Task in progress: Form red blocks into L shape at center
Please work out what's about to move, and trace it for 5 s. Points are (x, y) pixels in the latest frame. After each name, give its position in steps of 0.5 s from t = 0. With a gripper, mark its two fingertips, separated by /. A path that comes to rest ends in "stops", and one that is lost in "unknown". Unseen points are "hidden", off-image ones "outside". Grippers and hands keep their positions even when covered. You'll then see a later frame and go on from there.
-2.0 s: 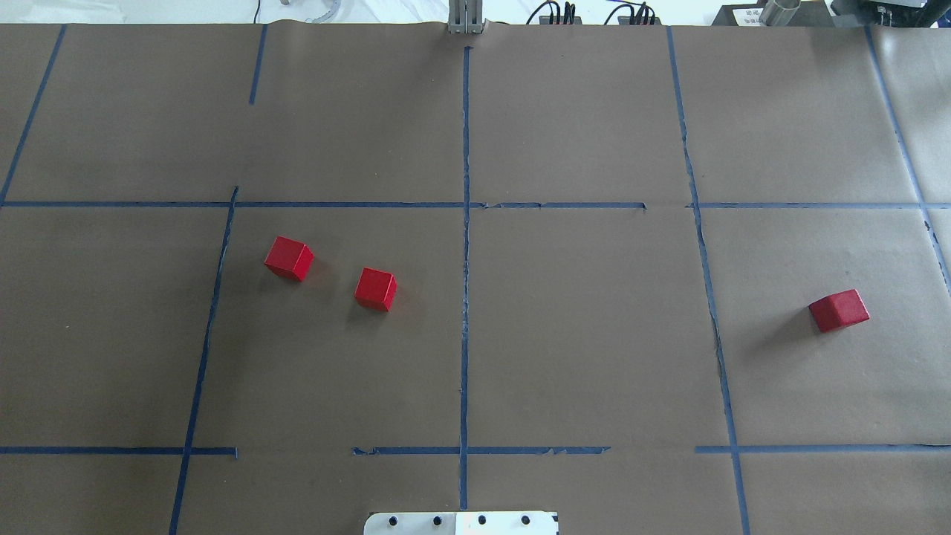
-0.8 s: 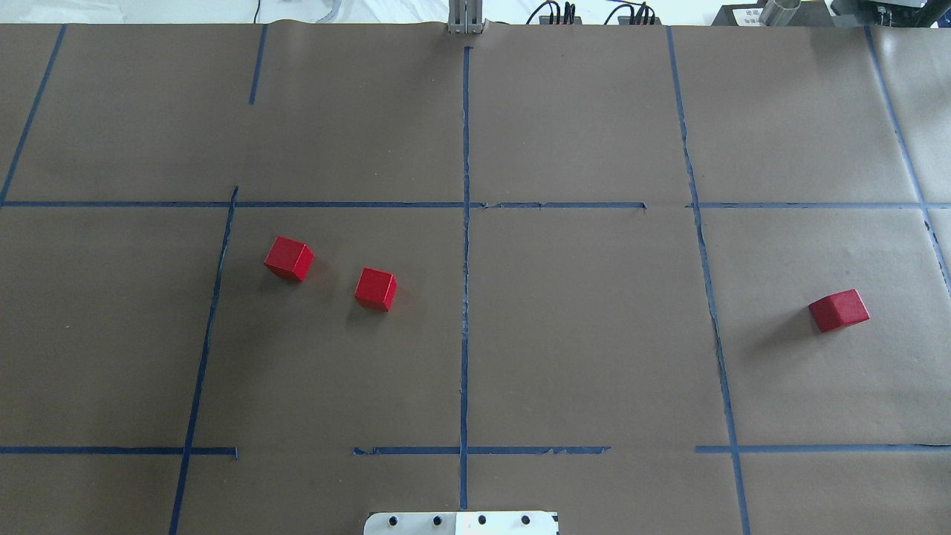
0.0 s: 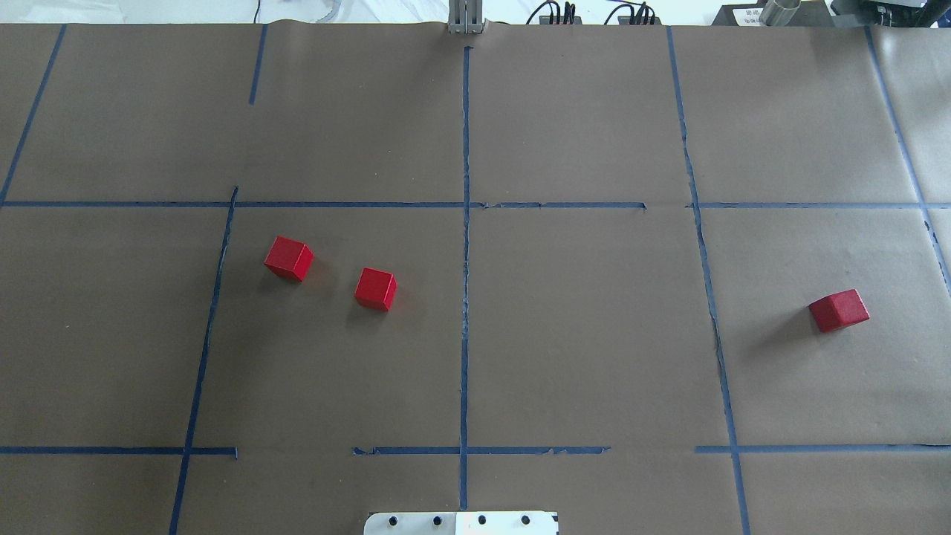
red block: (838, 311) (838, 311) (838, 311) (838, 311) (838, 311) (777, 303) (715, 296) (602, 312) (498, 314) (468, 321) (465, 327)
robot's right gripper: (943, 305)/outside (875, 314)/(925, 298) (832, 323)/(882, 308) (823, 322)/(873, 307) (825, 317)/(875, 301) (821, 313)/(850, 305) (762, 297)/(792, 290) (600, 302)/(633, 301) (490, 305)/(523, 308) (453, 310)/(486, 315) (451, 317)/(484, 322)

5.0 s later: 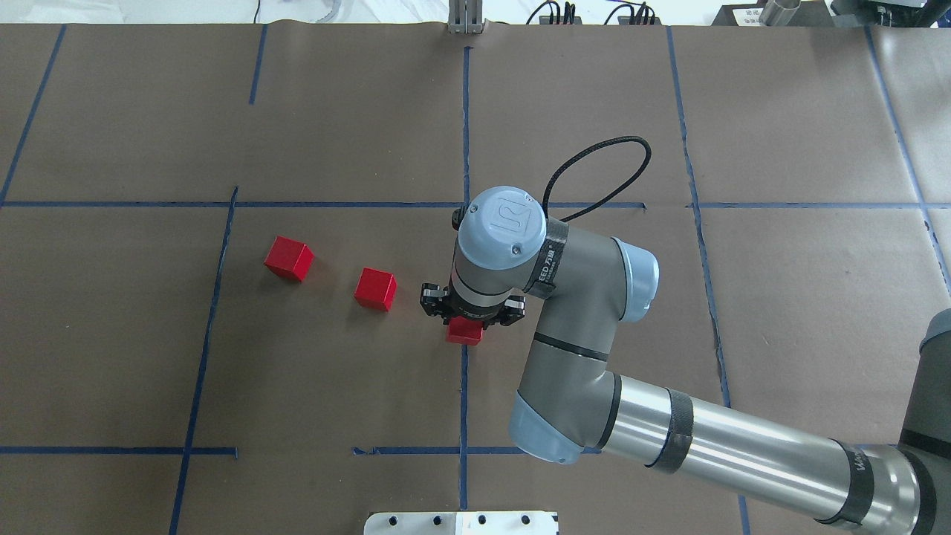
red block: (376, 288) (376, 288) (376, 288) (376, 288) (376, 288) (376, 288) (376, 288) (376, 288) (376, 288) (376, 288) (400, 280)
robot's left gripper: outside outside outside outside outside (132, 225)/(182, 236) (301, 278)/(355, 291) (335, 282)/(388, 296) (342, 276)/(394, 289) (354, 281)/(403, 295) (381, 285)/(411, 292)
robot's right gripper: (451, 318)/(484, 322) (451, 323)/(484, 326) (446, 326)/(489, 330) (437, 320)/(495, 325) (500, 316)/(563, 324) (589, 309)/(653, 315) (627, 314)/(692, 320) stops

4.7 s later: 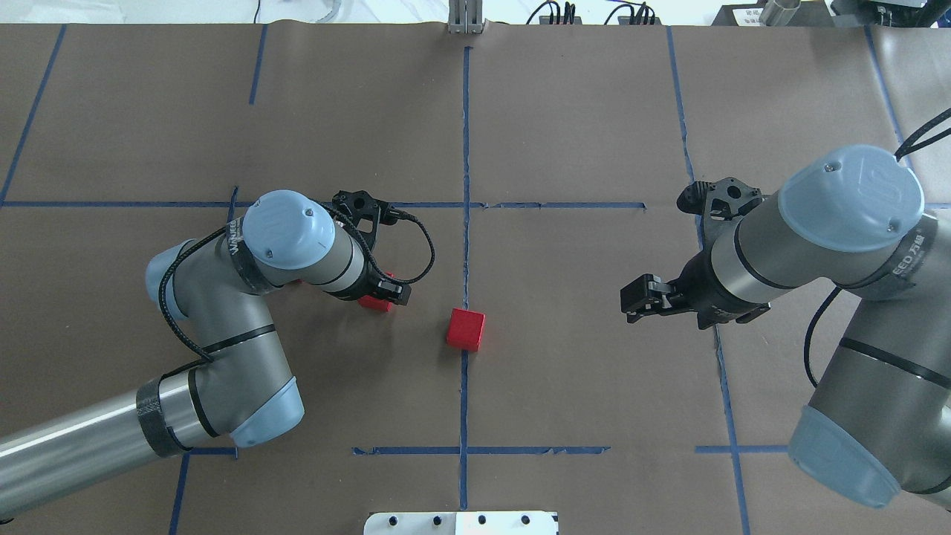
red block: (376, 288) (415, 275) (445, 270) (458, 281) (463, 288) (465, 293) stops
robot's left gripper: (360, 286)/(403, 298) (398, 277)/(428, 283) (439, 265)/(470, 268) (450, 282)/(481, 284) (454, 290)/(486, 291) (454, 295)/(485, 296) (454, 296)/(485, 296) (455, 297)/(487, 296) (456, 304)/(488, 304) (443, 306)/(491, 307) (440, 305)/(497, 305)
robot's right gripper: (632, 316)/(697, 322) (633, 313)/(698, 319) (641, 305)/(706, 312) stops

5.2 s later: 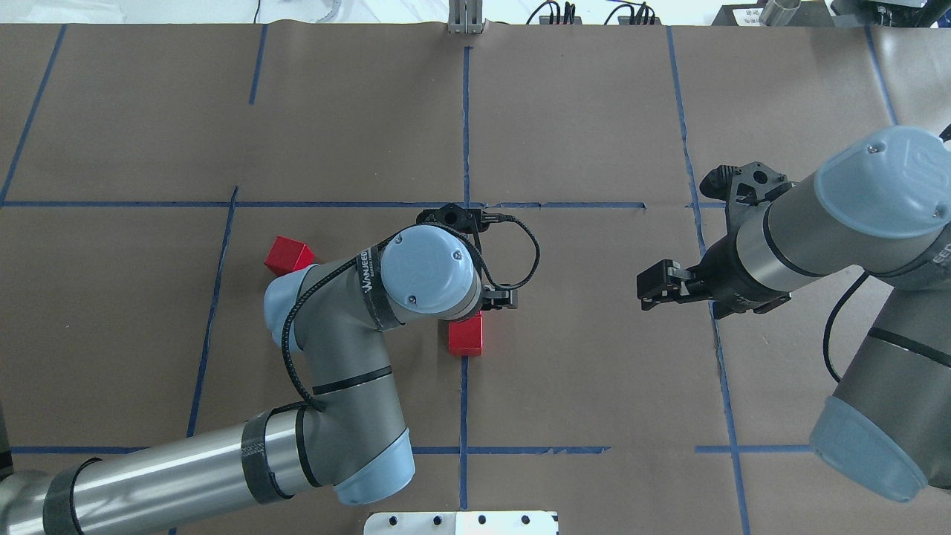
red block: (290, 259) hidden (290, 259) (290, 259) (290, 259) (291, 258) (296, 255) (301, 252) (313, 261) (348, 279) (373, 277)
robot's left gripper: (438, 299)/(496, 299) (383, 261)/(441, 267) (287, 233)/(341, 248) (259, 230)/(311, 244) (257, 236)/(308, 249) (262, 243)/(313, 255) (274, 252)/(316, 262) (290, 244)/(321, 247) (289, 259)/(322, 245) (335, 291)/(354, 262) (385, 292)/(388, 258)
robot's right gripper: (646, 303)/(712, 311) (653, 302)/(719, 310) (660, 305)/(726, 313) (659, 306)/(724, 314) (658, 305)/(723, 314) (656, 306)/(723, 314) (657, 305)/(723, 314) (658, 305)/(724, 314) (663, 300)/(730, 310) (668, 297)/(735, 308) (671, 292)/(738, 303)

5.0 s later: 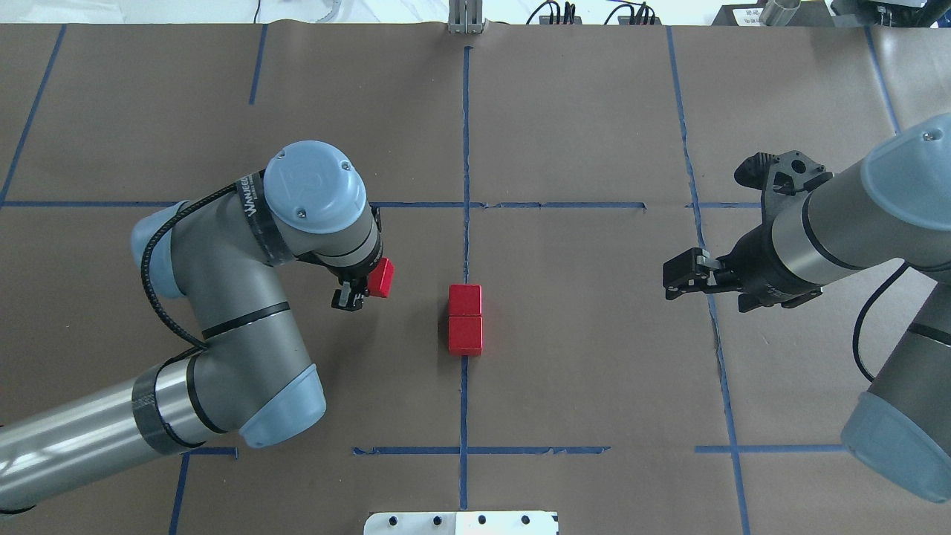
red block: (374, 276) (413, 285) (423, 297) (427, 300) stops
robot's left gripper: (387, 292)/(390, 259) (409, 300)/(407, 267) (422, 313)/(419, 281) (428, 323)/(426, 291) (430, 323)/(428, 290) (431, 323)/(429, 291) (433, 329)/(430, 279) (435, 313)/(432, 257) (399, 280)/(408, 218) (286, 252)/(320, 193) (123, 215)/(180, 171)
robot's right gripper: (671, 292)/(738, 303) (671, 290)/(738, 303) (669, 290)/(736, 304) (668, 290)/(735, 304) (668, 290)/(735, 304) (668, 290)/(735, 304) (668, 290)/(735, 304) (667, 290)/(734, 304) (681, 274)/(748, 291) (742, 215)/(807, 236) (855, 172)/(921, 184)

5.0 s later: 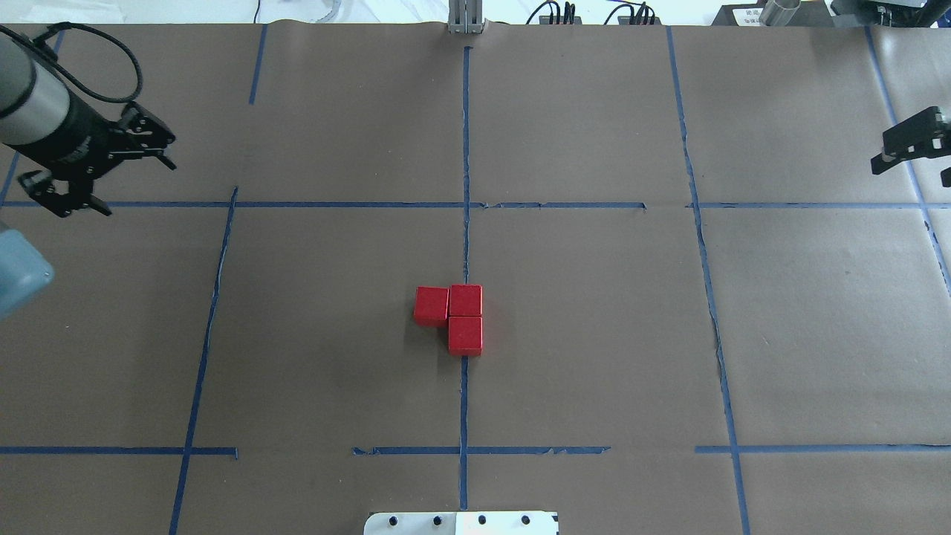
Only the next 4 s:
robot's left gripper: (113, 211)/(171, 169) outside outside outside outside outside outside stops
robot's right gripper: (863, 171)/(928, 183) outside outside outside outside outside outside outside outside

